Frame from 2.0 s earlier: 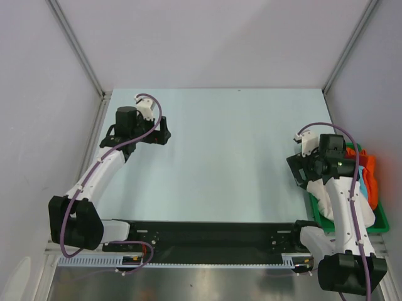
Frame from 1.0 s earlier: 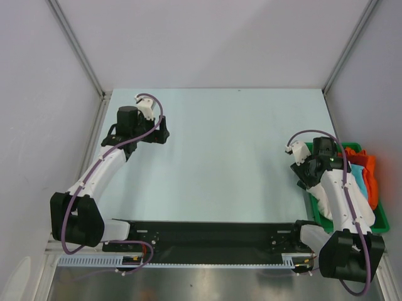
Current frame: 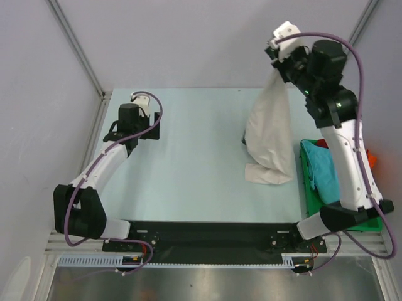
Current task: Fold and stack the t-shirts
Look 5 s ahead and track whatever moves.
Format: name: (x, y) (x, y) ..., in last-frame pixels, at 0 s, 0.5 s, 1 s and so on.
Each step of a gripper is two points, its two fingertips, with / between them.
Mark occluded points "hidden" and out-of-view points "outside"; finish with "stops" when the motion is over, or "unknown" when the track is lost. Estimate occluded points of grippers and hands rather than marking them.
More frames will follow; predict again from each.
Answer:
cream t-shirt with dark green sleeves: (269, 138) (224, 113) (227, 148) (230, 151) (231, 151) (231, 151) (231, 151) (228, 148) (231, 151) stops
robot's left gripper: (136, 128)/(157, 130) (119, 124)/(142, 124) (125, 127)/(146, 128) (143, 136)/(161, 137) (159, 133)/(172, 134) (172, 139)/(179, 140) (180, 142)/(180, 142) (175, 118)/(175, 118) (179, 156)/(179, 156) (184, 164)/(184, 164) (184, 163)/(184, 163)
robot's right gripper: (279, 55)/(279, 55) (237, 40)/(237, 40) (261, 105)/(269, 99) (248, 126)/(258, 118) (252, 125)/(262, 119) (252, 125)/(262, 119) (254, 125)/(265, 119) (252, 111)/(263, 106) (261, 124)/(272, 119) (267, 131)/(277, 125) (270, 130)/(270, 130)

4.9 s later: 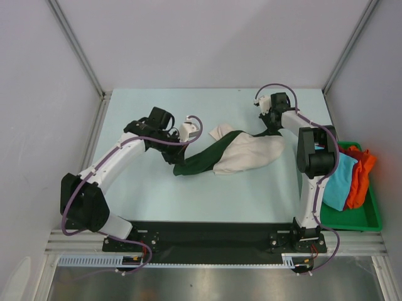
cream t-shirt with dark green sleeves: (232, 152) (230, 148) (211, 113) (206, 118) (208, 126) (185, 108) (222, 101) (236, 145) stops
robot's left gripper: (184, 163)/(184, 163) (179, 149)/(179, 149) (161, 85)/(161, 85) (174, 86)/(174, 86) (160, 126)/(160, 126) (140, 60)/(140, 60) (201, 74)/(201, 74) (220, 110)/(228, 129) (196, 125)/(203, 131) (199, 112)/(206, 115) (201, 116)/(208, 119)
robot's right gripper: (271, 130)/(272, 129) (258, 108)/(258, 108) (236, 45)/(236, 45) (245, 35)/(245, 35) (236, 70)/(236, 70) (202, 46)/(202, 46) (284, 9)/(284, 9) (265, 94)/(265, 94) (266, 92)/(266, 92) (267, 99)/(267, 99) (265, 104)/(265, 104)

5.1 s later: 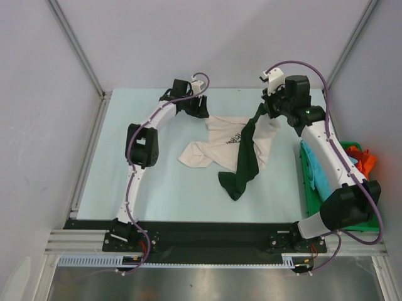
cream t-shirt with dark green sleeves: (236, 147) (236, 147) (236, 147) (236, 147) (236, 147) (224, 141) (203, 134) (206, 149) (209, 155) stops
robot's left gripper: (201, 114)/(209, 116) (203, 113)/(211, 115) (204, 117)/(212, 118) (207, 119)/(210, 119) (206, 120)/(206, 120) (193, 95)/(193, 95) (161, 70)/(161, 70) (163, 131)/(163, 131) stops
robot's right gripper: (265, 106)/(265, 106) (265, 106)/(265, 106) (266, 105)/(266, 105) (266, 104)/(266, 104) (264, 106)/(264, 106) (267, 97)/(267, 97) (265, 82)/(265, 82) (281, 139)/(283, 138) (245, 129)/(253, 119) (219, 130)/(223, 124) (205, 137)/(210, 129)

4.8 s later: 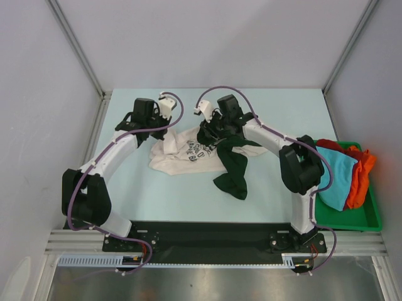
cream t-shirt with dark green sleeves: (209, 155) (209, 155) (209, 155) (209, 155) (209, 155) (209, 153) (217, 140) (215, 120) (229, 117) (220, 119) (216, 116)
robot's left gripper: (166, 131)/(166, 131) (165, 132)/(165, 132) (165, 132)/(165, 132) (165, 132)/(165, 132) (165, 132)/(165, 132) (165, 129)/(165, 129) (165, 118)/(165, 118) (146, 53)/(146, 53) (137, 57)/(137, 57) (127, 65)/(127, 65) (77, 70)/(77, 70)
robot's right gripper: (207, 135)/(211, 128) (207, 140)/(211, 133) (206, 139)/(210, 132) (204, 136)/(208, 131) (202, 135)/(204, 132) (210, 123)/(210, 123) (243, 79)/(243, 79) (294, 37)/(294, 37) (324, 21)/(324, 21) (312, 30)/(312, 30) (366, 20)/(366, 20)

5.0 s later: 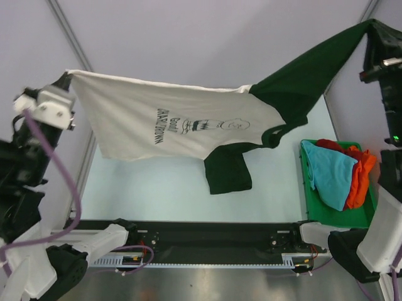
cream t-shirt with dark green sleeves: (215, 116) (224, 145) (219, 171) (213, 164) (215, 142) (215, 141) (229, 143) (221, 158) (219, 166) (218, 151) (213, 145)
robot's left gripper: (72, 71)/(72, 71) (37, 67)/(37, 67) (138, 105)/(138, 105) (145, 106)/(145, 106) (145, 89)/(145, 89) (145, 81)/(145, 81) (85, 65)/(85, 65) (19, 94)/(19, 94) (89, 78)/(89, 78) (136, 101)/(136, 101) (141, 98)/(141, 98)
robot's right gripper: (374, 19)/(374, 19) outside (289, 57)/(289, 57) (268, 65)/(268, 65) (276, 40)/(276, 40) (276, 44)/(276, 44) (383, 15)/(383, 15) outside outside (287, 41)/(287, 41) (269, 54)/(269, 54)

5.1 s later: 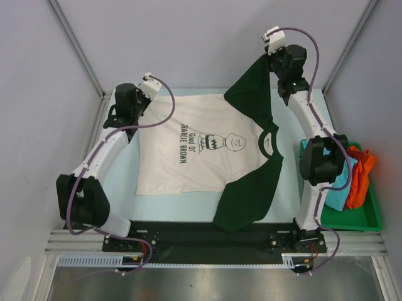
cream t-shirt with dark green sleeves: (213, 145) (212, 145) (202, 140) (200, 137) (199, 139) (198, 144) (198, 144) (198, 144) (199, 151) (199, 155) (199, 156)
robot's left gripper: (138, 97)/(138, 97) (135, 95)/(135, 95) (122, 83)/(122, 83) (125, 78)/(125, 78) (128, 83)/(128, 83) (135, 90)/(135, 90) (131, 93)/(131, 93) (131, 98)/(131, 98) (130, 108)/(130, 108) (130, 125)/(130, 125) (126, 131)/(126, 131)
robot's right gripper: (268, 53)/(268, 53) (257, 49)/(257, 49) (253, 45)/(253, 45) (250, 41)/(250, 41) (246, 54)/(246, 54) (249, 70)/(249, 70) (256, 70)/(256, 70) (259, 70)/(259, 70) (258, 92)/(258, 92) (261, 106)/(261, 106) (260, 127)/(260, 127)

